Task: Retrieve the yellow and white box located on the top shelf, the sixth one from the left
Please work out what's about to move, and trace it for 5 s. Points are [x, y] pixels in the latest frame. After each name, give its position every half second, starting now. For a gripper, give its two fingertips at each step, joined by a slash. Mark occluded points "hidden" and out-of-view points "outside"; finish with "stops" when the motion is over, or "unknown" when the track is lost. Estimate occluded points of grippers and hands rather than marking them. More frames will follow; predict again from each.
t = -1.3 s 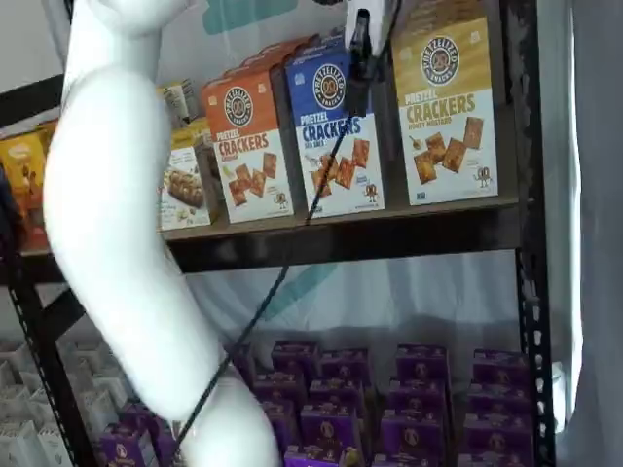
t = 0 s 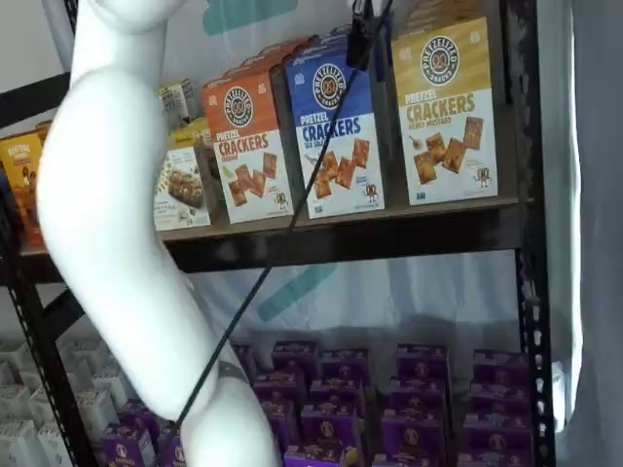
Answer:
white gripper with black fingers: [356, 69]/[378, 47] [388, 63]/[400, 37] [403, 67]/[412, 38] [411, 72]/[420, 43] [414, 74]/[422, 48] [416, 77]/[422, 52] [417, 79]/[423, 57] [418, 79]/[422, 63] [418, 79]/[422, 67] [417, 76]/[419, 66] [412, 73]/[415, 62]

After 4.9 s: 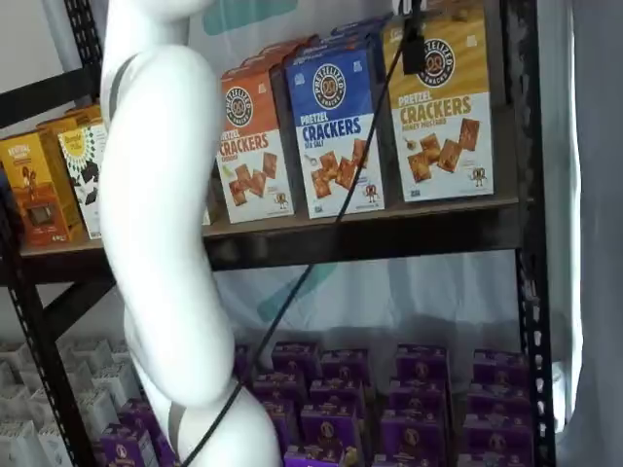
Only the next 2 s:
yellow and white pretzel crackers box: [439, 111] [432, 113] [411, 149] [382, 180] [352, 202]
white gripper with black fingers: [414, 73]/[417, 62] [405, 72]/[409, 61] [379, 108]/[385, 96] [349, 140]/[356, 127] [320, 162]/[328, 148]

